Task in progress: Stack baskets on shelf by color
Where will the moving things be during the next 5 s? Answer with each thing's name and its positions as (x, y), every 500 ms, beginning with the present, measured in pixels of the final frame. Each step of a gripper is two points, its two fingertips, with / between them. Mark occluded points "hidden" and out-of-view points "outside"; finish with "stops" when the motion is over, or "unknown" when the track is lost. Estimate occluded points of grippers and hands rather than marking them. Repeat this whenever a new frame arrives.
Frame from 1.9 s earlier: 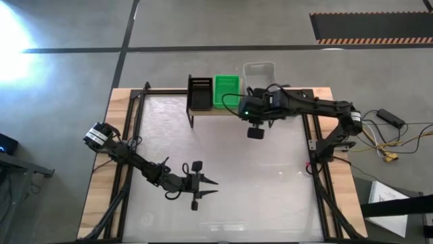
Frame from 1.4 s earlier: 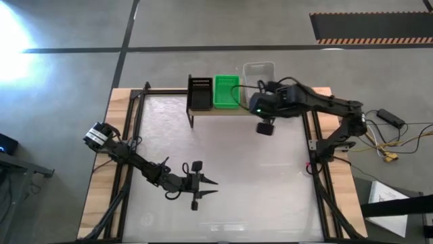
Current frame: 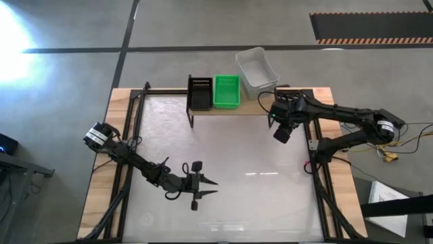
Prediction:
translucent white basket stack: (257, 74) (257, 74) (257, 74) (258, 80) (258, 87) (262, 90) stops
robot's left gripper: (218, 185)/(218, 191) (218, 185)/(218, 191) (218, 185)/(218, 191) (218, 185)/(218, 191) (218, 185)/(218, 191) (218, 185)/(218, 191) (218, 185)/(218, 191) (218, 185)/(218, 191) (206, 171)/(207, 176) (198, 149)/(201, 155) (180, 121)/(191, 128)
robot's right gripper: (283, 127)/(286, 122) (265, 117)/(267, 112) (255, 94)/(256, 84) (249, 97)/(249, 92) (244, 102)/(244, 102) (256, 96)/(256, 96) (254, 102)/(254, 102) (252, 99)/(255, 93) (271, 134)/(275, 127) (277, 150)/(282, 145) (273, 146)/(280, 141)

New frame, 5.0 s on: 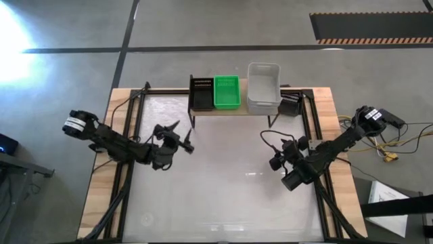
translucent white basket stack: (264, 89) (264, 89) (264, 89) (264, 89) (261, 89) (253, 89) (249, 89) (248, 89) (247, 88) (247, 85) (246, 83)
black plastic basket: (202, 94) (202, 94) (202, 94) (202, 94) (199, 94) (192, 94) (188, 94) stops
green basket stack: (227, 92) (227, 92) (227, 92) (227, 92) (224, 92) (217, 92) (212, 92) stops
wooden shelf with black frame: (233, 100) (233, 100) (233, 100) (233, 100) (231, 100) (224, 100) (220, 100) stops
robot's left gripper: (180, 121)/(191, 128) (186, 113)/(195, 118) (189, 111)/(195, 113) (191, 112)/(192, 112) (186, 111)/(188, 111) (180, 111)/(182, 111) (174, 111)/(176, 111) (172, 111)/(180, 113) (179, 135)/(189, 144) (203, 177)/(205, 190) (209, 180)/(211, 194)
robot's right gripper: (273, 146)/(280, 141) (270, 148)/(277, 143) (269, 149)/(276, 143) (269, 148)/(276, 143) (269, 148)/(276, 143) (269, 149)/(276, 143) (269, 149)/(277, 144) (270, 149)/(277, 143) (282, 166)/(286, 158) (286, 128)/(289, 121) (288, 117)/(292, 112)

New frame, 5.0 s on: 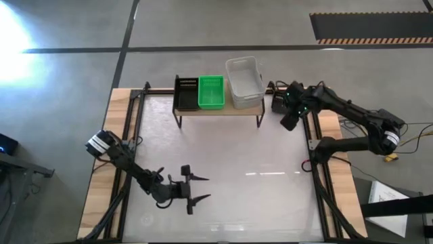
black plastic basket: (287, 103) (287, 103) (286, 103) (296, 98) (277, 123) (251, 155) (224, 187) (204, 186) stops
robot's left gripper: (209, 180)/(211, 194) (209, 180)/(211, 194) (209, 180)/(211, 194) (210, 180)/(212, 194) (212, 181)/(214, 196) (212, 183)/(214, 198) (195, 190)/(194, 206) (194, 191)/(193, 207) (199, 204)/(196, 217) (198, 196)/(197, 207) (199, 200)/(198, 203)
robot's right gripper: (288, 117)/(292, 112) (283, 111)/(287, 105) (280, 114)/(283, 109) (286, 104)/(286, 104) (289, 99)/(289, 99) (264, 157)/(264, 157) (234, 196)/(234, 196) (215, 191)/(213, 189) (232, 192)/(229, 186) (250, 208)/(250, 203) (251, 203)/(252, 198)

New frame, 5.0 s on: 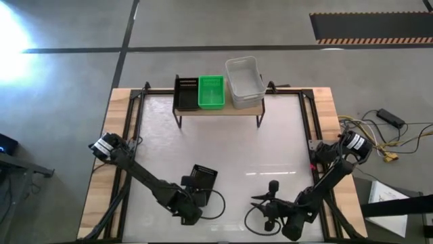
black plastic basket: (201, 185) (196, 176) (178, 91) (183, 93) (187, 94) (188, 95) stops
robot's left gripper: (199, 200)/(198, 203) (197, 194)/(197, 194) (186, 112)/(186, 112) (186, 105)/(186, 105) (191, 107)/(191, 107) (193, 103)/(193, 109) (188, 103)/(190, 111) (186, 130)/(189, 137) (163, 107)/(169, 112) (169, 100)/(175, 105) (172, 100)/(177, 104)
robot's right gripper: (251, 203)/(252, 198) (251, 202)/(252, 199) (251, 202)/(252, 199) (251, 203)/(251, 200) (251, 203)/(251, 200) (251, 203)/(251, 200) (250, 191)/(251, 188) (267, 118)/(267, 118) (274, 81)/(274, 81) (259, 89)/(259, 89) (271, 90)/(271, 90)

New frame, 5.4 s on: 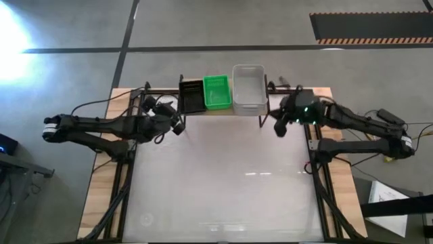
robot's left gripper: (173, 101)/(179, 106) (167, 87)/(173, 92) (176, 78)/(182, 82) (174, 70)/(180, 74) (174, 104)/(179, 110) (182, 124)/(186, 130) (173, 120)/(175, 126) (169, 127)/(171, 134) (171, 133)/(172, 140) (173, 134)/(174, 140) (174, 135)/(175, 142)
robot's right gripper: (268, 111)/(268, 111) (264, 115)/(264, 115) (264, 115)/(264, 115) (262, 120)/(262, 120) (265, 139)/(265, 139) (276, 137)/(276, 137) (273, 141)/(273, 141) (273, 143)/(273, 143) stops

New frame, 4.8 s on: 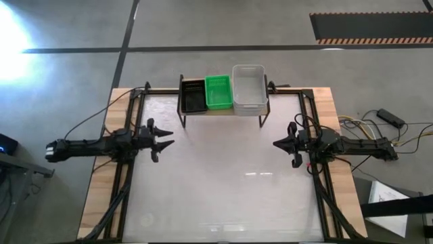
robot's left gripper: (174, 134)/(175, 141) (175, 137)/(176, 144) (175, 138)/(176, 145) (174, 132)/(175, 140) (175, 136)/(176, 143) (174, 145)/(174, 145) stops

